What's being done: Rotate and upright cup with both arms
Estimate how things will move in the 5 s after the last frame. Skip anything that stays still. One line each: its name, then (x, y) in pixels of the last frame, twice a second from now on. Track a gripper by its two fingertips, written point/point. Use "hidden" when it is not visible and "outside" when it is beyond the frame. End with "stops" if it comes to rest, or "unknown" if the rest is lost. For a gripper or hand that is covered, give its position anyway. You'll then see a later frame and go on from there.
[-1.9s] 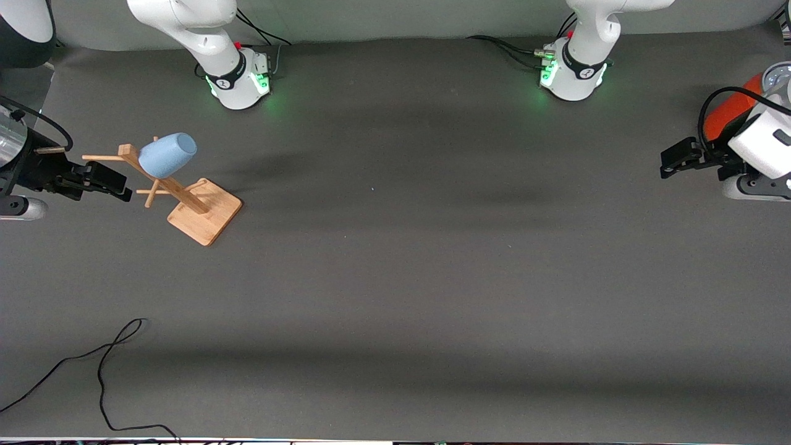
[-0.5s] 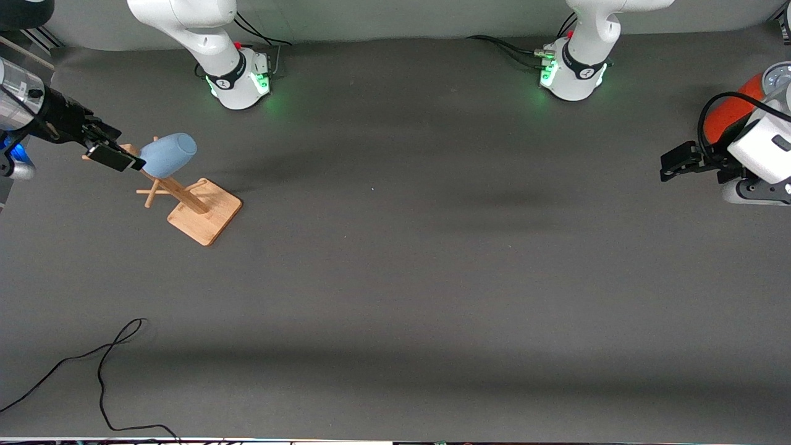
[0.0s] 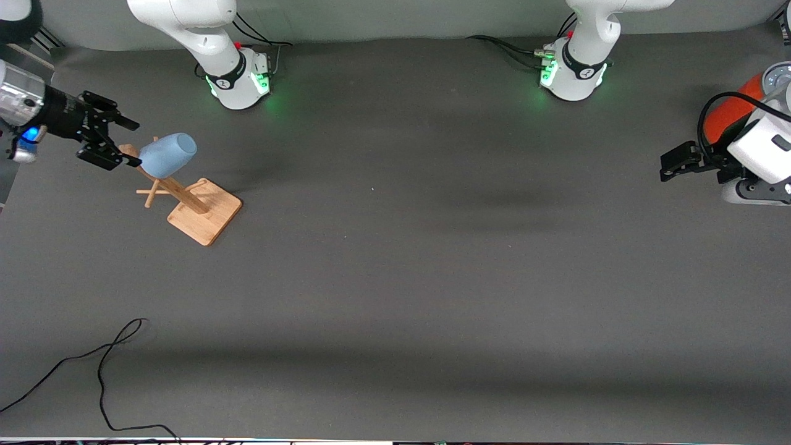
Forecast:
light blue cup: (167, 155) (167, 154) (169, 154) (172, 153) (174, 138) (229, 132) (316, 152) (382, 178) (410, 182) (412, 181) (419, 187)
robot's right gripper: (138, 129)/(140, 163) (167, 139)/(167, 171) (179, 144)/(179, 171) (180, 143)/(181, 169) (179, 128)/(176, 154) (232, 122)/(231, 147) (330, 139)/(335, 164) (382, 173)/(391, 196) (410, 172)/(418, 193) stops

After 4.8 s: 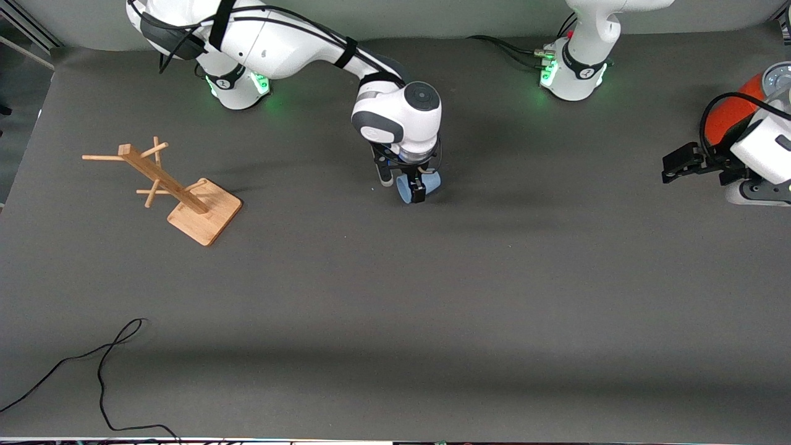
light blue cup: (418, 185) (420, 191) (424, 197) (432, 204) (437, 210) hidden hidden hidden hidden hidden hidden
robot's left gripper: (666, 178)/(720, 180) (666, 178)/(720, 180) (665, 178)/(719, 180) (578, 165)/(631, 158) (499, 180)/(538, 155) (446, 221)/(476, 197) (424, 231)/(452, 211) (424, 227)/(449, 207) (429, 215)/(452, 194) (437, 207)/(447, 199) (441, 204)/(442, 203)
robot's right gripper: (405, 173)/(414, 200) (397, 155)/(413, 184) (314, 174)/(340, 204) (153, 197)/(185, 218) (77, 204)/(121, 210) (96, 205)/(144, 206) stops

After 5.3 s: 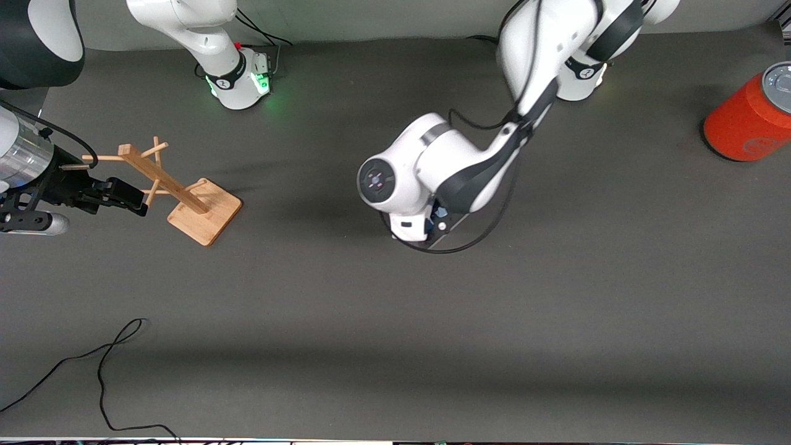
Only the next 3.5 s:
robot's left gripper: (440, 206)/(441, 204) (442, 186)/(444, 185) (432, 193)/(434, 193) (431, 202)/(432, 202) (423, 205)/(445, 198) (445, 170)/(485, 158) (560, 173)/(606, 162) (647, 187)/(697, 182)

